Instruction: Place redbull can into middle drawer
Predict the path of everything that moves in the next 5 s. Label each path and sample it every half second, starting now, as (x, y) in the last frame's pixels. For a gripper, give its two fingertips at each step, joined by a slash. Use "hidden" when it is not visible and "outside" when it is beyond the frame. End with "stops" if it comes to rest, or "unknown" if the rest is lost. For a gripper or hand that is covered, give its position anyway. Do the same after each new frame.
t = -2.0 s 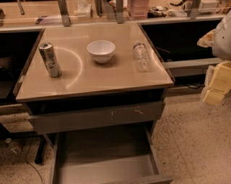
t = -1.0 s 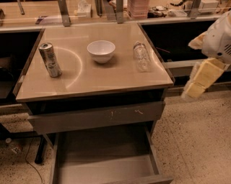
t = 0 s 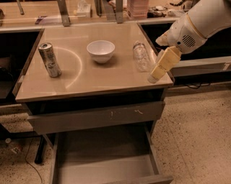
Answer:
gripper with yellow fingers: (151, 80)/(157, 41) (131, 78)/(136, 40) (112, 75)/(114, 38) (97, 70)/(100, 34) (91, 69)/(96, 34) (78, 66)/(89, 37) (74, 65)/(87, 37) (68, 64)/(78, 36) (56, 60)/(64, 33) (51, 60)/(55, 33) (47, 61)/(52, 34)

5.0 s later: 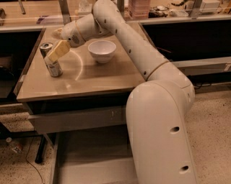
silver Red Bull can: (51, 60) (51, 60) (51, 60) (51, 60) (51, 60) (51, 60) (52, 61) (56, 66) (64, 87) (66, 94) (66, 111)
gripper with yellow fingers: (47, 61)/(52, 34) (43, 63)/(47, 37) (43, 66)/(48, 40) (44, 67)/(49, 42) (40, 64)/(45, 46) (41, 61)/(44, 49) (41, 63)/(44, 51) (44, 67)/(48, 55) (50, 90)/(54, 74) (50, 96)/(56, 80) (50, 112)/(56, 96)

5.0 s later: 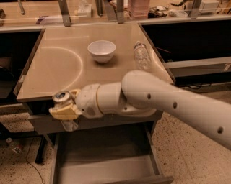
silver Red Bull can: (66, 111) (77, 129) (80, 135) (82, 146) (88, 156) (94, 158) (97, 157) (98, 157) (100, 152) (102, 148) (105, 147)
gripper with yellow fingers: (50, 112)/(56, 96) (61, 129)/(69, 114) (64, 135)/(73, 120) (68, 146)/(77, 131) (76, 155)/(87, 142) (82, 156)/(93, 144) (86, 156)/(96, 144) (87, 155)/(98, 143) (90, 149)/(101, 140) (92, 145)/(104, 137) (96, 143)/(108, 136)

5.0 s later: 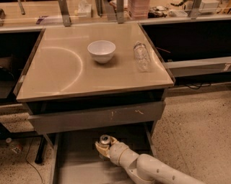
silver Red Bull can: (105, 147) (105, 145) (106, 145) (107, 145) (107, 145) (107, 146) (107, 147) (107, 147) (107, 149) (108, 150) (108, 151)
gripper with yellow fingers: (96, 143)/(108, 136) (97, 141)/(109, 134) (98, 141)/(110, 134) (99, 141)/(110, 135) (99, 141)/(111, 135) (99, 142)/(111, 136) (100, 143)/(112, 137) (99, 143)/(111, 137) (99, 145)/(111, 139) (100, 146)/(112, 140) (100, 146)/(112, 141)

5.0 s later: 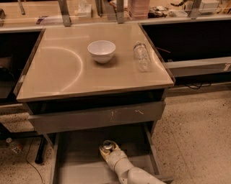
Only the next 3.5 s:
gripper with yellow fingers: (100, 146)/(112, 141) (100, 147)/(113, 141) (98, 147)/(114, 140) (90, 157)/(122, 138) (93, 157)/(128, 139) (96, 159)/(136, 141) (95, 164)/(139, 144) (104, 157)/(150, 141)

